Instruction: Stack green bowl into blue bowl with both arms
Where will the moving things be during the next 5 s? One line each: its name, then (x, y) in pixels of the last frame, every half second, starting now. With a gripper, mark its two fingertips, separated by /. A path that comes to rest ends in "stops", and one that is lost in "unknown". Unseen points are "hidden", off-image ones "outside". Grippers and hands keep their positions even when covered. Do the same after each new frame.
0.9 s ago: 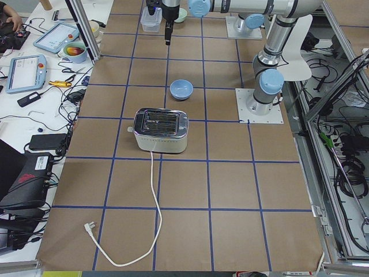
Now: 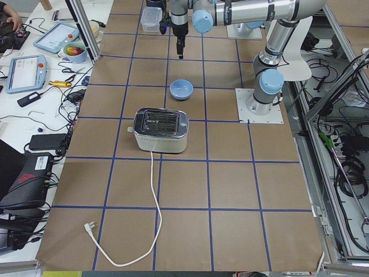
blue bowl: (181, 89) (181, 89) (181, 89) (180, 82) (178, 64) (176, 49) stops
left gripper: (181, 58)/(180, 56) (183, 69)/(183, 66) (186, 80)/(185, 77) (185, 78)/(185, 75) (180, 59)/(180, 56) (176, 42)/(176, 41) (173, 44)/(174, 42) (172, 46)/(173, 43) (173, 48)/(173, 45) (172, 51)/(172, 48) (172, 51)/(172, 48)

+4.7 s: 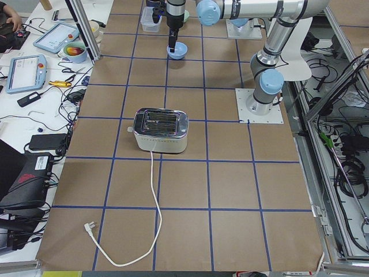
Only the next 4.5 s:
green bowl: (180, 16) hidden hidden (175, 35) (176, 40) (177, 45) stops
right gripper: (175, 13)/(175, 10) (174, 12)/(174, 9) (173, 15)/(173, 12) (173, 28)/(173, 25) (176, 35)/(176, 33) (177, 39)/(177, 36) (177, 38)/(177, 36) (177, 35)/(177, 33) (176, 29)/(176, 26) (175, 24)/(175, 21)

